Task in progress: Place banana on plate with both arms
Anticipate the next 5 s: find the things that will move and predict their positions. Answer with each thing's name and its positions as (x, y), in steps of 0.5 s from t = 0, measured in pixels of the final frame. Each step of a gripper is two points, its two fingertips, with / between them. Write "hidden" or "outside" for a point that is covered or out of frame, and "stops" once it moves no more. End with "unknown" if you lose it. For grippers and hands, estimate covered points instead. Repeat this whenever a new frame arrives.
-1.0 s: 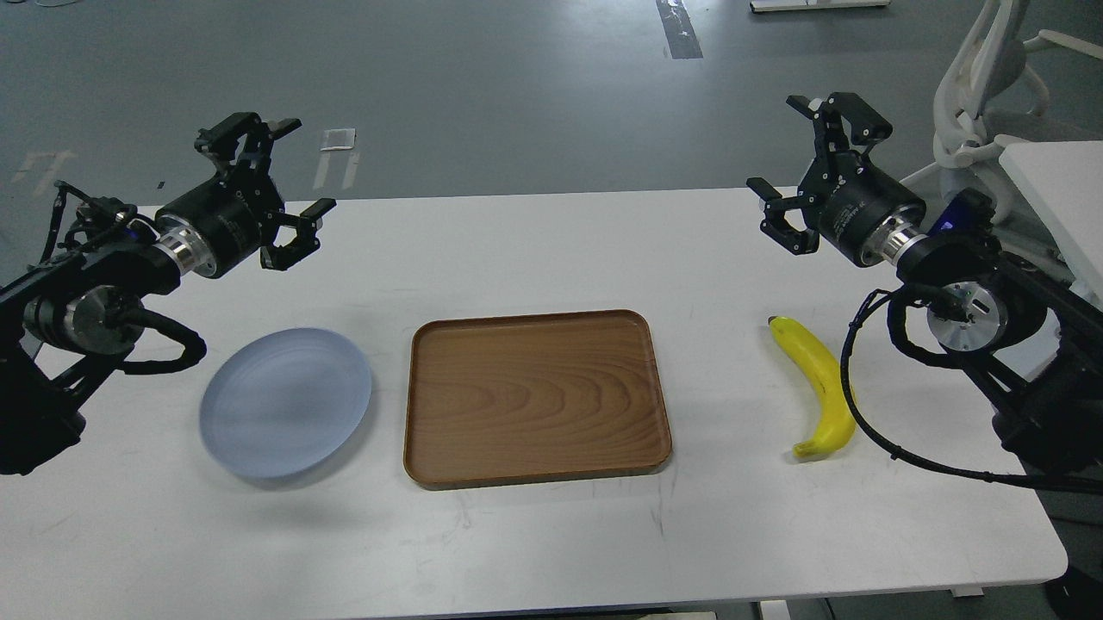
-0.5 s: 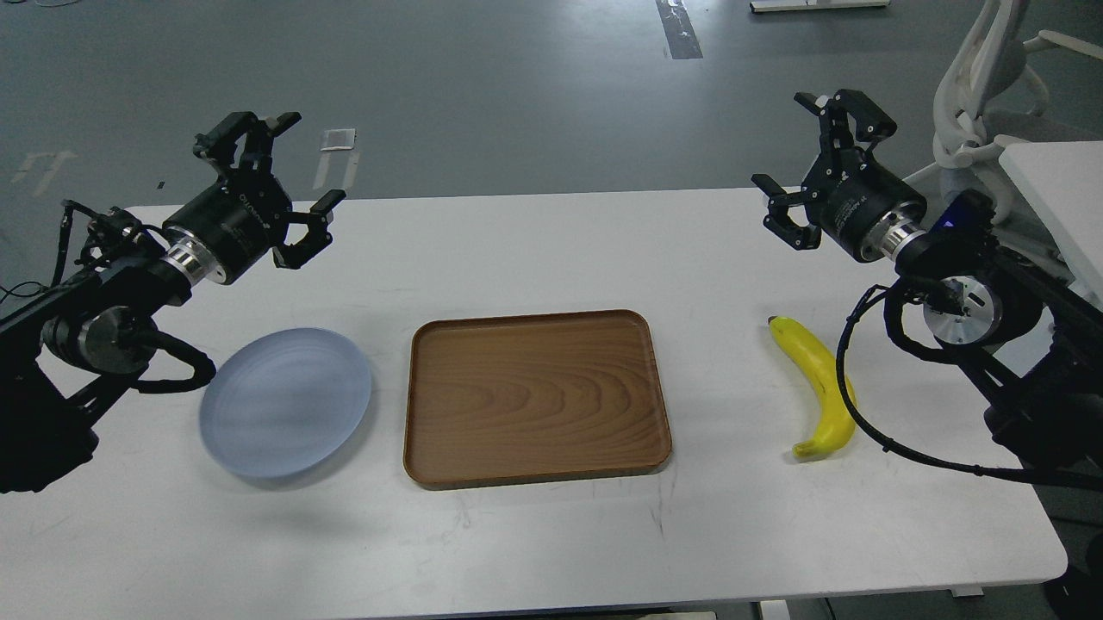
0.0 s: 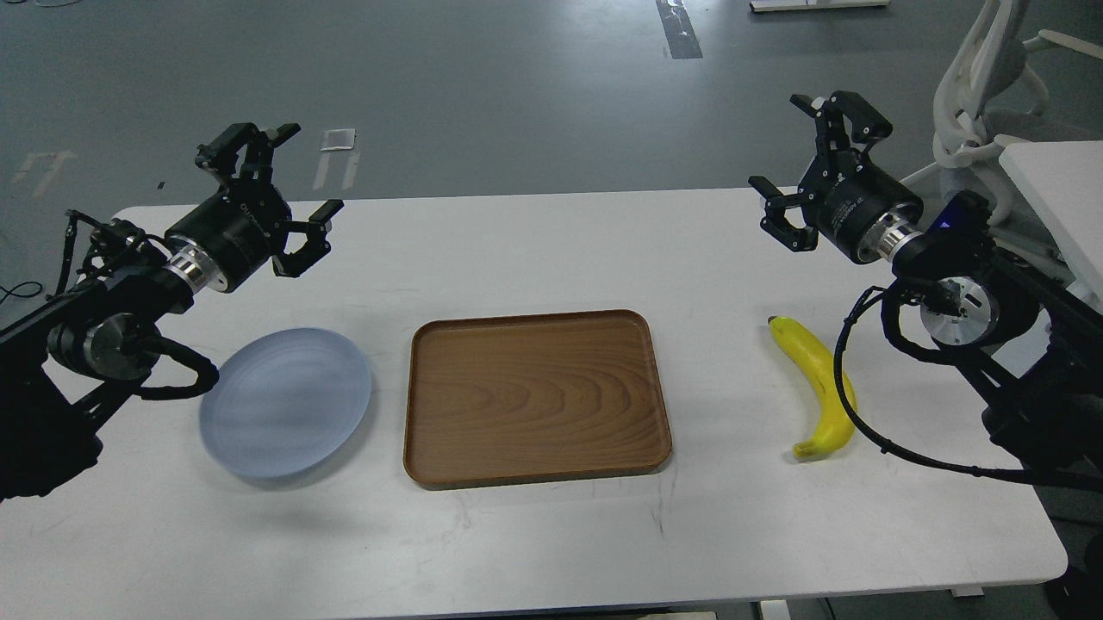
light blue plate: (286, 403) (286, 403) (286, 403) (286, 403) (286, 403) (286, 403) (286, 403) (285, 402) (278, 394) (357, 334) (463, 324)
robot's left gripper: (285, 120)/(331, 189) (298, 129)/(342, 197) (297, 131)/(341, 198) (286, 142)/(286, 202) (237, 273)/(180, 277) (208, 364)/(147, 359) (214, 398)/(165, 395) (214, 395)/(204, 394) (207, 385)/(207, 385) (271, 294)/(271, 294) (441, 282)/(441, 282)
robot's right gripper: (798, 98)/(756, 173) (785, 112)/(747, 186) (771, 122)/(734, 196) (770, 117)/(734, 191) (782, 117)/(746, 191) (783, 115)/(747, 190) (789, 114)/(753, 188) (798, 111)/(762, 186) (801, 114)/(764, 188) (811, 107)/(773, 181) (825, 99)/(786, 174)

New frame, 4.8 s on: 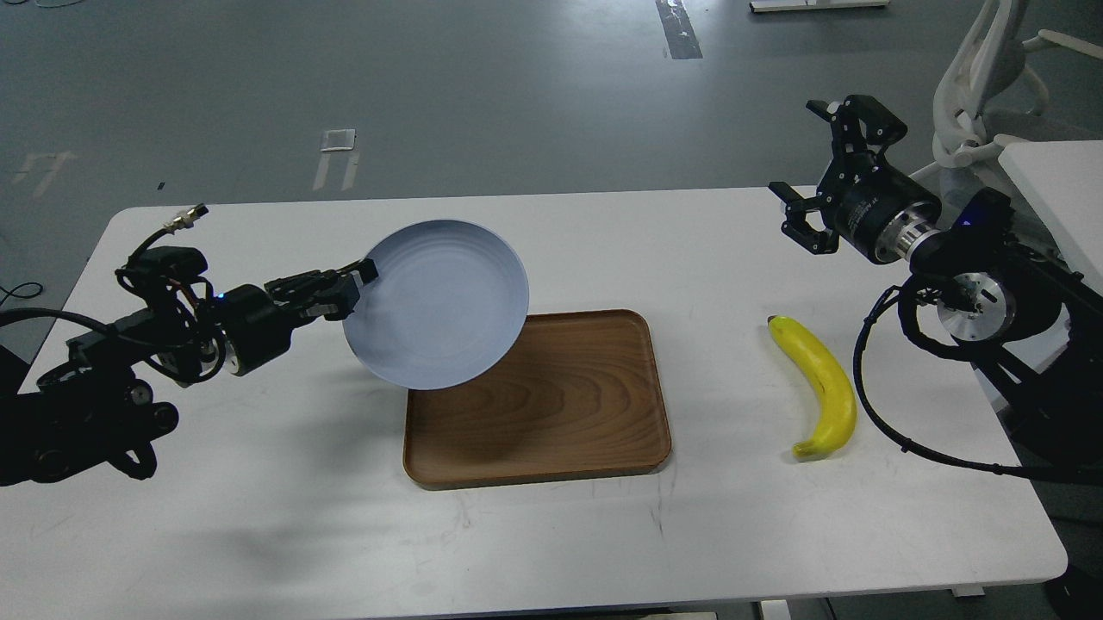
light blue plate: (436, 305) (508, 356) (555, 382) (567, 392) stops
yellow banana: (822, 386) (822, 386) (822, 386) (822, 386) (822, 386) (822, 386) (822, 386) (739, 309) (635, 307) (569, 366) (580, 376)
robot's left gripper: (390, 267)/(390, 267) (484, 319)/(484, 319) (491, 335)/(491, 335) (524, 333)/(480, 323) (374, 23)/(377, 91) (306, 19)/(340, 100) (263, 6)/(306, 86) (255, 7)/(297, 87) (244, 4)/(287, 84) (221, 2)/(265, 83) (221, 3)/(266, 84)
robot's right gripper: (817, 102)/(779, 177) (828, 91)/(788, 167) (829, 91)/(789, 168) (848, 86)/(807, 163) (845, 127)/(847, 195) (838, 316)/(899, 306) (817, 377)/(859, 371) (811, 348)/(814, 347) (565, 298)/(568, 296) (578, 361)/(581, 358) (575, 369)/(586, 359)

